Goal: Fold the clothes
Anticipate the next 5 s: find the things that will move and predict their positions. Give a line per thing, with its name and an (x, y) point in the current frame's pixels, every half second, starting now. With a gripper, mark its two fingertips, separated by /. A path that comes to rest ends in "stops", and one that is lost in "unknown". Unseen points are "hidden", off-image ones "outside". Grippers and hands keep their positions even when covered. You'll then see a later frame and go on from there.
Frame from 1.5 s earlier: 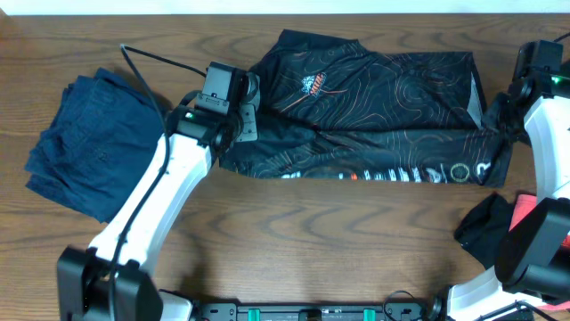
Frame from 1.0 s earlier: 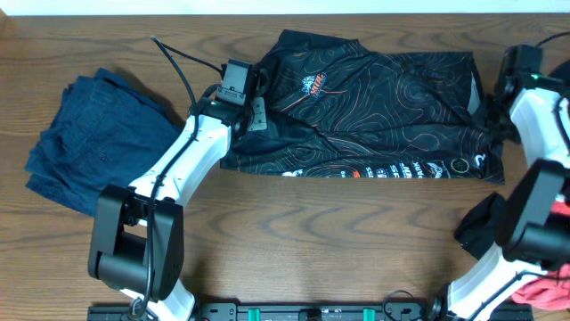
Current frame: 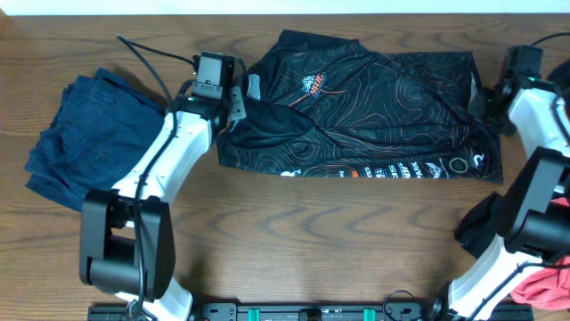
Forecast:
black patterned jersey: (359, 113) (359, 113) (359, 113) (353, 128) (349, 140) (347, 142) (348, 146) (354, 154) (356, 158) stops
robot's left gripper: (215, 104)/(230, 102) (209, 137)/(227, 135) (220, 150)/(241, 148) (226, 171)/(227, 171) (211, 206)/(212, 206) (207, 184)/(216, 184) (203, 171)/(222, 169) (204, 172)/(223, 169) (207, 163)/(232, 161) (226, 87)/(259, 88) (255, 57)/(283, 60)
robot's right gripper: (485, 115)/(494, 121) (491, 147)/(502, 154) (474, 164)/(488, 173) (483, 176)/(483, 177) (482, 218)/(482, 218) (484, 185)/(486, 186) (482, 170)/(482, 170) (488, 213)/(488, 213) (484, 208)/(486, 209) (472, 142)/(485, 149) (466, 142)/(479, 148)

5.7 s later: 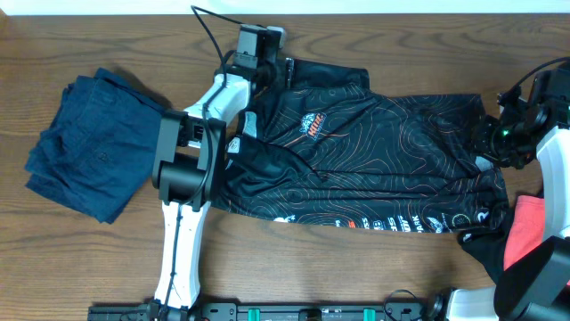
robot's left gripper: (275, 65)/(296, 69) (286, 77)/(287, 77) (281, 74)/(282, 74) (280, 79)/(281, 79) (280, 80)/(281, 80) (280, 80)/(281, 80) (280, 81)/(281, 81) (280, 82)/(281, 82) (280, 82)/(280, 82) (280, 82)/(280, 82) (279, 86)/(280, 86)
robot's right gripper: (466, 144)/(477, 149) (482, 113)/(492, 118) (461, 90)/(479, 97) (463, 95)/(479, 102) (465, 97)/(480, 104) (473, 104)/(473, 104) (479, 104)/(479, 104) (479, 92)/(490, 98) (468, 96)/(479, 101) (471, 98)/(475, 101) (476, 105)/(476, 105)

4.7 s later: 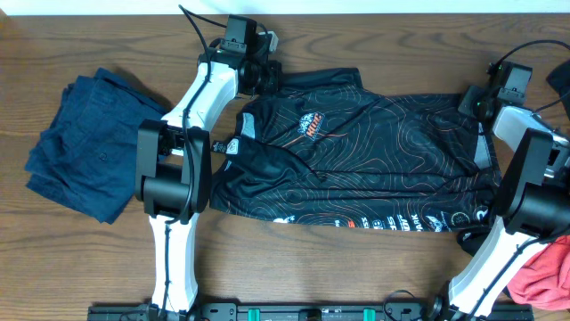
black patterned jersey: (356, 159) (356, 167) (356, 175) (356, 181) (356, 181) (356, 181) (356, 183) (354, 188) (353, 192) (354, 194) (354, 196)
robot's left gripper: (280, 82)/(280, 82) (275, 90)/(276, 89) (260, 117)/(261, 116) (234, 142)/(235, 141) (238, 137)/(246, 136) (241, 149)/(262, 147) (250, 159)/(264, 158) (248, 170)/(249, 170) (236, 176)/(237, 176) (230, 205)/(231, 204) (226, 210)/(231, 209)
robot's right gripper: (473, 100)/(473, 100) (485, 105)/(485, 105) (491, 147)/(491, 147) (509, 180)/(509, 180) (511, 184)/(511, 184) (510, 183)/(510, 183) (510, 183)/(510, 183) (509, 184)/(509, 184) (511, 195)/(511, 195) (522, 203)/(522, 203) (514, 202)/(521, 206)

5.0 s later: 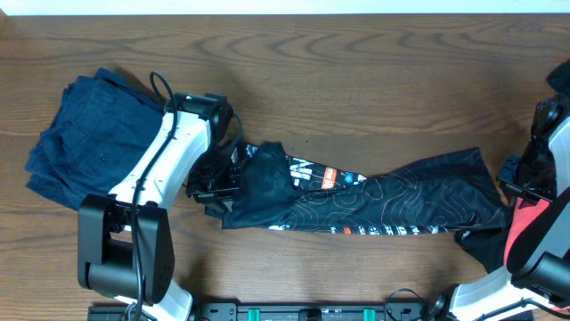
black patterned jersey: (354, 196) (354, 196) (354, 196) (354, 196) (354, 196) (354, 196) (357, 196) (358, 196) (349, 191) (338, 185) (331, 181)
robot's left gripper: (226, 210)/(231, 209) (247, 168)/(254, 168) (266, 180)/(273, 180) (274, 155)/(292, 155) (277, 164)/(294, 165) (284, 167)/(285, 167) (301, 170)/(302, 171) (294, 190)/(309, 195) (253, 188)/(268, 189) (245, 172)/(259, 171) (222, 161)/(243, 155)
robot's right gripper: (514, 202)/(521, 206) (491, 186)/(509, 195) (484, 187)/(506, 198) (482, 189)/(505, 200) (482, 188)/(504, 199) (481, 187)/(503, 199) (481, 187)/(504, 198) (481, 187)/(503, 199) (480, 189)/(503, 200) (475, 183)/(497, 195) (462, 180)/(486, 192)

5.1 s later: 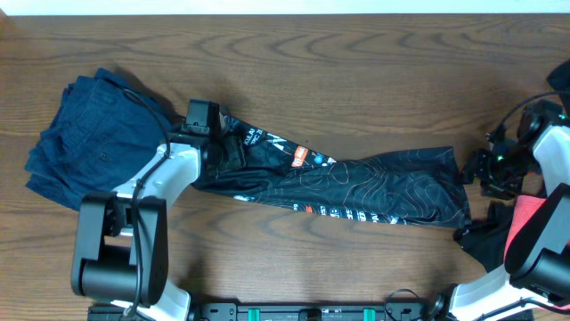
black patterned jersey: (331, 181) (331, 181) (327, 181) (355, 169) (340, 169) (333, 168) stops
robot's left gripper: (221, 164)/(244, 157) (209, 151)/(239, 143) (210, 166)/(238, 158) (209, 178)/(238, 169) stops
robot's right gripper: (457, 181)/(481, 192) (441, 192)/(463, 201) (434, 191)/(434, 191) (495, 146)/(495, 146) (426, 145)/(426, 145) (380, 159)/(381, 159) (356, 161)/(369, 159) (372, 137)/(391, 134) (380, 156)/(397, 155) (375, 138)/(375, 138) (355, 145)/(357, 144)

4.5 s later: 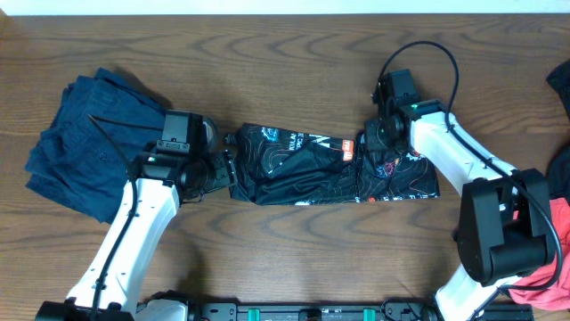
robot's right gripper: (375, 138)/(375, 138) (355, 145)/(357, 144) (364, 131)/(370, 130) (355, 150)/(363, 148) (357, 151)/(360, 151) (356, 152)/(365, 151) (354, 154)/(367, 152) (360, 154)/(360, 154) (355, 154)/(368, 154) (363, 157)/(365, 157) (366, 168)/(366, 168)

